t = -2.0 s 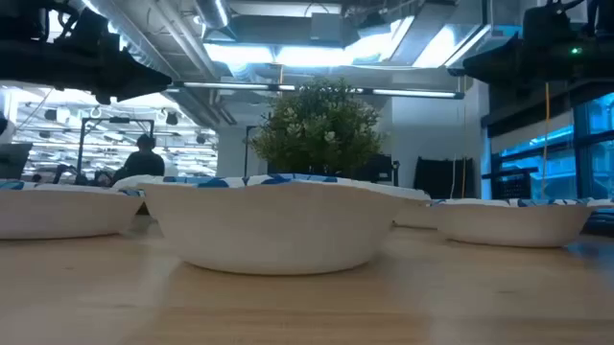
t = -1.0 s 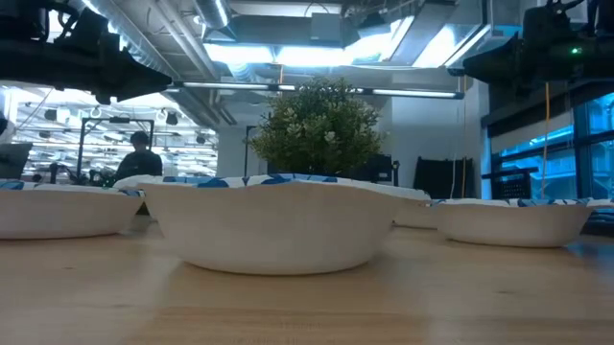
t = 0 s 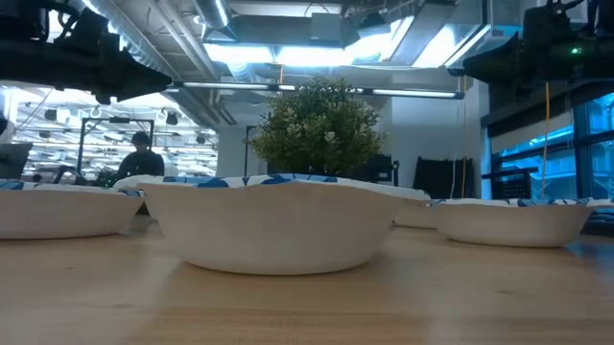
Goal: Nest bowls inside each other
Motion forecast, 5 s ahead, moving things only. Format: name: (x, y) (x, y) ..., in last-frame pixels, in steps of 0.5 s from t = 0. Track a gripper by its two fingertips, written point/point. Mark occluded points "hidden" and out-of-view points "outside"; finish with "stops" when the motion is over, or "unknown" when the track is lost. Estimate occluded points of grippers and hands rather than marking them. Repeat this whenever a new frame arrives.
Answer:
robot's right gripper: (463, 56)/(464, 62) (463, 56)/(464, 62) (463, 55)/(464, 62) (462, 64)/(463, 69) (467, 33)/(467, 39) (459, 73)/(460, 84) (441, 92)/(444, 104) (436, 149)/(438, 155) (426, 184)/(428, 184) (424, 195)/(428, 192) (426, 199)/(428, 196)

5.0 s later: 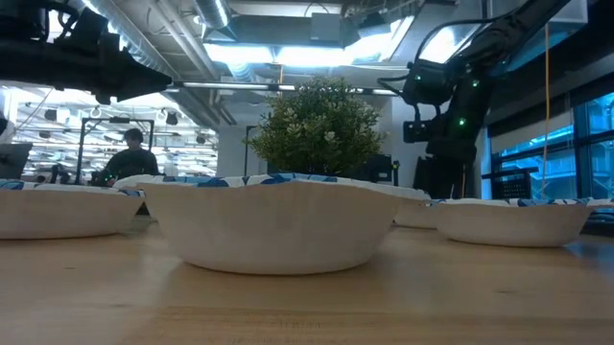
white paper bowl with blue pattern: (280, 223) (280, 223) (280, 223) (280, 223) (280, 223) (280, 223) (280, 223) (280, 223) (280, 223) (281, 216) (286, 180)
white paper bowl with blue pattern: (418, 213) (418, 213) (418, 213) (421, 208) (417, 178) (420, 138) (451, 81) (432, 68) (374, 71) (320, 101) (294, 133)
robot's right gripper: (426, 199)/(428, 196) (423, 202)/(425, 200) (424, 201)/(424, 201) (424, 193)/(424, 193) (413, 152)/(413, 152) (418, 99)/(418, 99) (471, 25)/(470, 26) outside outside (329, 10)/(329, 12) (293, 86)/(293, 88)

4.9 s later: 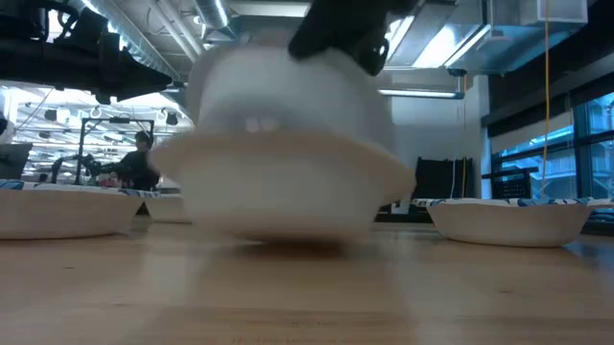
white paper bowl with blue pattern: (283, 185) (297, 159) (314, 173) (314, 182) (313, 221) stops
white paper bowl with blue pattern: (292, 128) (305, 152) (318, 163) (317, 170) (313, 206) stops
robot's right gripper: (290, 62)/(290, 64) (292, 88)/(292, 90) (312, 121)/(312, 123) (302, 109)/(306, 120) (329, 95)/(336, 108) (427, 95)/(430, 98) (480, 48)/(481, 56) (478, 50)/(477, 62) (490, 71)/(488, 82) (503, 54)/(493, 90) (505, 102)/(504, 127)

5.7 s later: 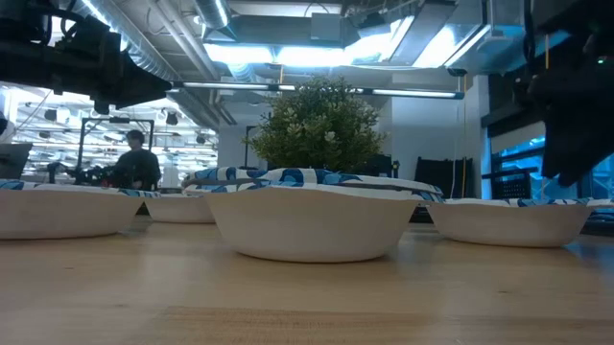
white paper bowl with blue pattern: (512, 221) (512, 221) (512, 221) (505, 196) (498, 171) (449, 113) (379, 86) (337, 138) (323, 176) (313, 196) (313, 196)
robot's left gripper: (165, 94)/(170, 87) (165, 94)/(170, 87) (165, 96)/(170, 89) (165, 97)/(169, 90) (165, 97)/(169, 91) (165, 97)/(169, 91) (165, 99)/(169, 93) (164, 105)/(169, 99) stops
robot's right gripper: (547, 172)/(564, 180) (569, 203)/(585, 205) (565, 211)/(576, 212) (566, 210)/(567, 211) (540, 185)/(540, 185) (479, 91)/(479, 91) (421, 120)/(421, 120) (381, 138)/(382, 139) (372, 124)/(376, 137) (430, 34)/(429, 49) (599, 30)/(583, 49)

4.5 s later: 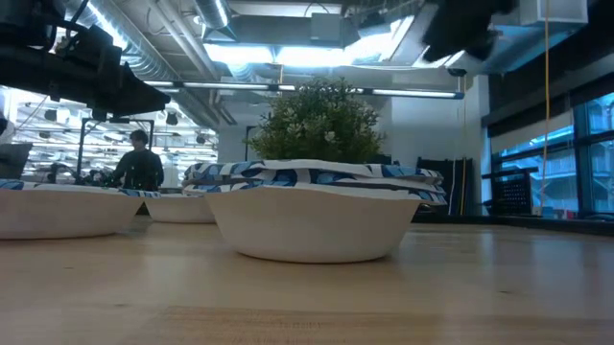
robot's right gripper: (430, 34)/(429, 49) (599, 30)/(583, 49) outside outside outside outside outside outside outside outside outside

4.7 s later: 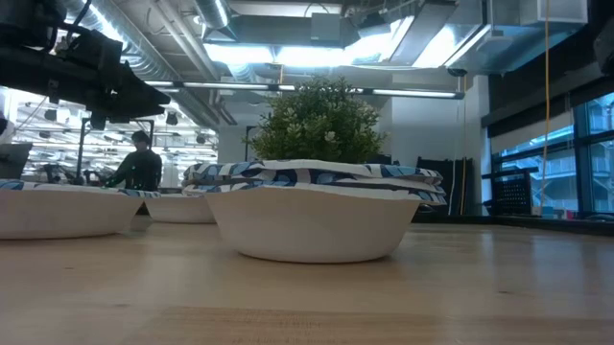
white paper bowl with blue pattern: hidden hidden hidden hidden hidden hidden hidden hidden hidden (602, 123) (504, 65)
robot's right gripper: outside outside outside outside outside outside outside outside outside outside (474, 61)/(473, 68)

